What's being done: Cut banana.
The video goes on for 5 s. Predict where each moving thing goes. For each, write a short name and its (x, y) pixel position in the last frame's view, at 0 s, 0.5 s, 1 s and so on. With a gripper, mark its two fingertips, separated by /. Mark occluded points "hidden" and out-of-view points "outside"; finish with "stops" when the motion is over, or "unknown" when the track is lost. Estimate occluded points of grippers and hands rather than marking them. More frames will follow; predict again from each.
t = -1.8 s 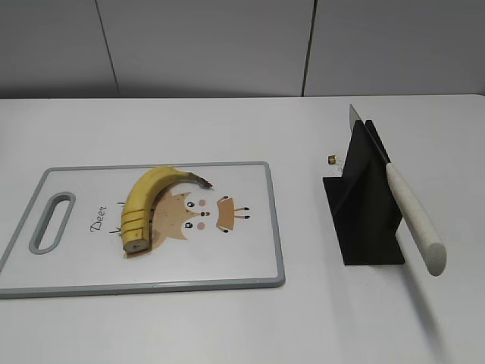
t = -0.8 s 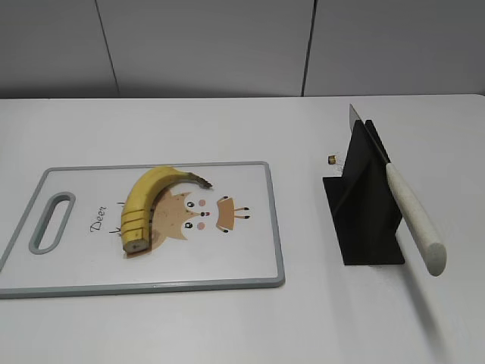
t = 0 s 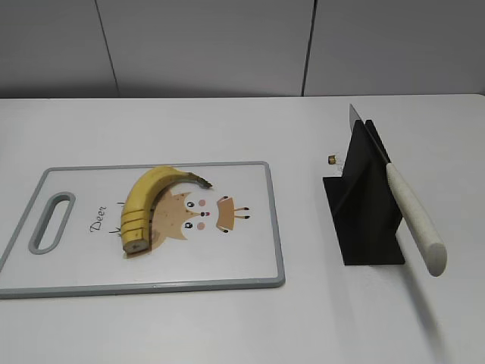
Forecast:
white-handled kitchen knife: (397, 191) (397, 191) (397, 191) (397, 191) (397, 191) (397, 191) (397, 191) (397, 191) (398, 191) (398, 190) (402, 172)
robot's right gripper: outside outside outside outside (451, 216)/outside (408, 197)/(466, 191) (383, 222)/(435, 215) (392, 234)/(440, 227) (391, 247)/(429, 243) (402, 246)/(418, 245) (403, 220)/(419, 219)

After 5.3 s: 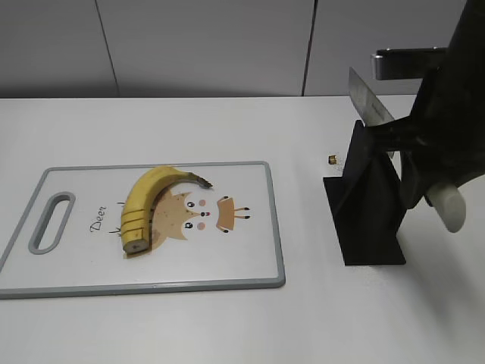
white-handled kitchen knife: (405, 149) (410, 70) (407, 13) (373, 5) (319, 9) (229, 45) (180, 98) (167, 108) (166, 122) (166, 136) (166, 150)
robot's left gripper: outside outside outside outside outside outside (50, 40)/(61, 94) (67, 81)/(71, 128) (72, 103)/(74, 122) (71, 121)/(71, 122) (87, 154)/(87, 155)
robot's right gripper: (409, 200)/(426, 199) (418, 89)/(436, 88) (426, 18)/(443, 16) (434, 18)/(447, 10) (370, 22)/(378, 12) (294, 58)/(296, 49) (248, 103)/(249, 94) (229, 114)/(229, 105) (225, 113)/(226, 105) (228, 126)/(228, 117) (234, 162)/(235, 153)

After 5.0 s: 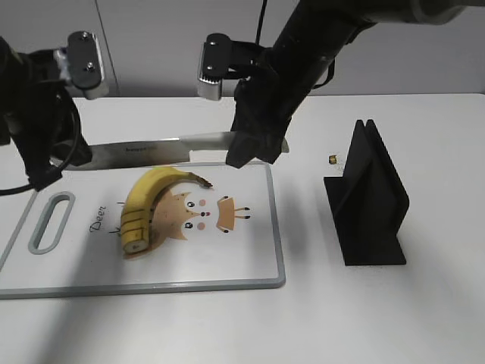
white-handled kitchen knife: (166, 150) (169, 174) (170, 187) (173, 195) (175, 199) (174, 198) (169, 177) (162, 142) (155, 107) (168, 109) (183, 83)
robot's left gripper: (87, 154)/(87, 155) (90, 182)/(90, 184) (97, 191)/(97, 192) (100, 197)/(100, 198) (108, 209)/(108, 211) (108, 203)/(108, 204) (98, 179)/(98, 181) (77, 129)/(78, 130) (67, 107)/(67, 109) (58, 67)/(73, 119) (2, 13)/(41, 64)
robot's right gripper: (234, 162)/(235, 153) (233, 187)/(234, 178) (234, 193)/(234, 184) (234, 199)/(235, 190) (236, 213)/(236, 204) (235, 211)/(236, 203) (233, 189)/(234, 180) (231, 143)/(232, 133) (231, 120)/(232, 109) (235, 123)/(235, 113) (240, 99)/(243, 90)

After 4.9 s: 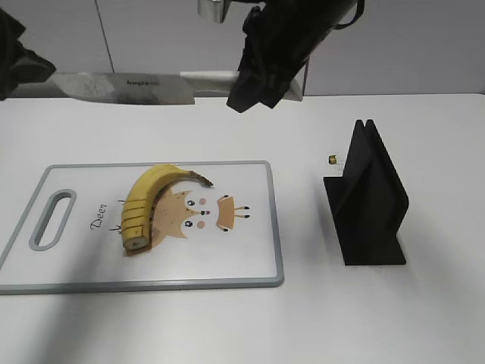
white-handled kitchen knife: (173, 87) (236, 59) (312, 68) (389, 76) (413, 96) (420, 98) (422, 127) (418, 114) (412, 129) (407, 151) (404, 164)
robot's left gripper: (18, 19)/(51, 74) outside outside outside stops
robot's right gripper: (237, 105)/(239, 96) (273, 81)/(281, 74) (320, 65)/(332, 61) (415, 93)/(429, 93) (426, 120)/(441, 122) (431, 120)/(447, 121) (431, 152)/(447, 153) (428, 136)/(443, 138) (417, 147)/(432, 148) (410, 176)/(424, 177) (404, 202)/(419, 202)

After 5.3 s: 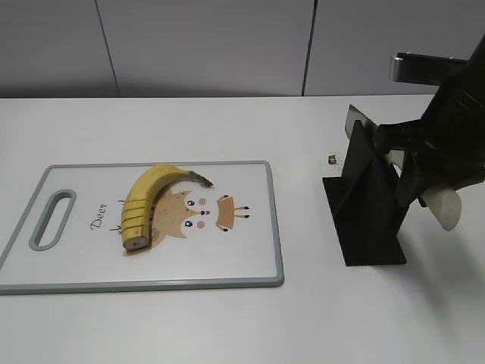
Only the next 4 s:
white-handled kitchen knife: (402, 168) (398, 178) (396, 185) stops
robot's right gripper: (405, 202)/(420, 203) (375, 195)/(424, 199) (409, 126)/(462, 122) outside outside outside stops

